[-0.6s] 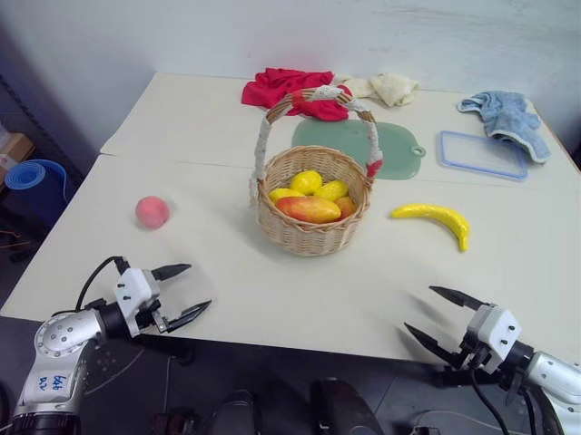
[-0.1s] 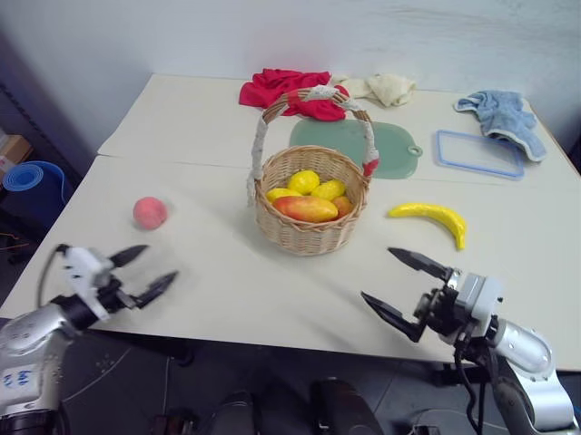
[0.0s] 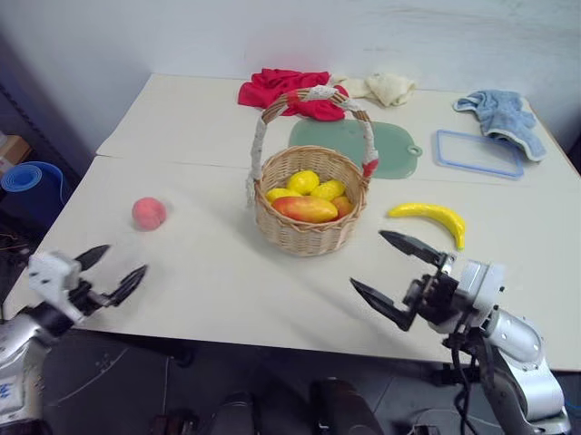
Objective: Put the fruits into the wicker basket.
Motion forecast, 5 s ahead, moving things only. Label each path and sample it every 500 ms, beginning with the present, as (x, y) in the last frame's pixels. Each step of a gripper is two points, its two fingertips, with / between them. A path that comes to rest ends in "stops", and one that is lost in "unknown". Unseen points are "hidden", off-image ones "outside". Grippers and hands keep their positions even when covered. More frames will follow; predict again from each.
pink peach: (152, 212) (153, 211) (154, 210) (190, 197) (280, 171) (318, 172) (318, 181) (317, 182) (320, 180) (317, 177) (314, 175)
yellow banana: (438, 217) (441, 219) (445, 220) (447, 220) (447, 220) (445, 219) (440, 215) (440, 213) (434, 206) (382, 174) (331, 142)
wicker basket: (313, 186) (317, 186) (322, 186) (323, 186) (323, 186) (321, 185) (316, 184) (316, 183) (320, 180) (317, 177) (313, 174)
left gripper: (111, 245)/(148, 265) (133, 224)/(161, 240) (155, 204)/(174, 216) (198, 188)/(214, 204) (285, 162)/(302, 183) (300, 167)/(317, 197) (246, 193)/(255, 232) (244, 195)/(250, 239) (261, 194)/(267, 237) (245, 195)/(256, 235) (229, 195)/(244, 234)
right gripper: (379, 231)/(350, 278) (368, 229)/(339, 276) (357, 227)/(328, 274) (371, 224)/(338, 269) (413, 216)/(372, 252) (455, 227)/(411, 258) (538, 249)/(494, 274) (517, 229)/(483, 249) (457, 205)/(436, 219) (407, 182)/(389, 195) (357, 159)/(341, 171)

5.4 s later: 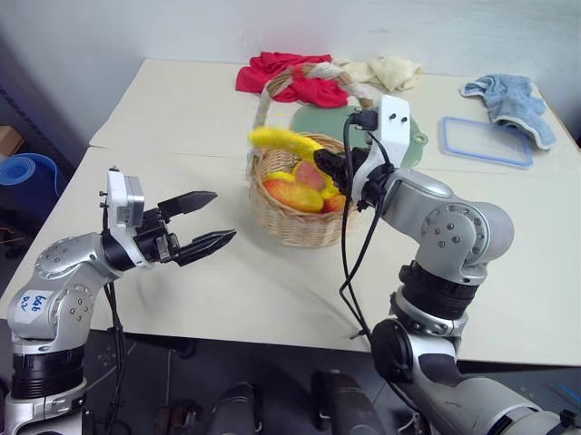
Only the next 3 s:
pink peach: (310, 176) (311, 176) (312, 176) (321, 176) (388, 183) (523, 208) (528, 211)
yellow banana: (298, 147) (305, 162) (312, 177) (322, 187) (381, 193) (503, 207) (511, 211)
wicker basket: (308, 174) (308, 175) (308, 177) (316, 179) (384, 183) (508, 202) (511, 207)
left gripper: (217, 195)/(236, 232) (225, 191)/(243, 229) (234, 186)/(249, 226) (242, 189)/(256, 228) (261, 190)/(273, 231) (286, 190)/(291, 232) (271, 201)/(277, 241)
right gripper: (330, 145)/(312, 154) (337, 148)/(322, 162) (344, 151)/(332, 170) (354, 165)/(348, 179) (429, 180)/(422, 187) (554, 213)/(544, 221) (579, 220)/(564, 245)

